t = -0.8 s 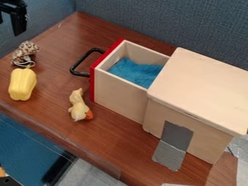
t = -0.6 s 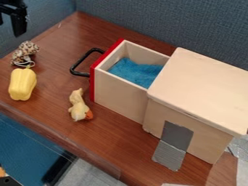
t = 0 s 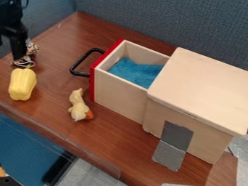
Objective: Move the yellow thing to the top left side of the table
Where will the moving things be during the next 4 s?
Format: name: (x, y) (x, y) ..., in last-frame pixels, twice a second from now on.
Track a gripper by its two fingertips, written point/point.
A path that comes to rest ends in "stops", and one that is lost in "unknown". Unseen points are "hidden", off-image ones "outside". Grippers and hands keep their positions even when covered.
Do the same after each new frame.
yellow toy bell pepper: (22, 83) (19, 82) (18, 80) (16, 79) (17, 71) (39, 44) (63, 39) (72, 40) (77, 41)
black robot gripper: (0, 46)/(19, 59) (0, 72)/(19, 87) (1, 80)/(24, 92) (1, 82)/(24, 92) (1, 75)/(25, 81) (25, 47)/(47, 53) (52, 42)/(71, 47) (59, 40)/(79, 46) (64, 38)/(84, 45)

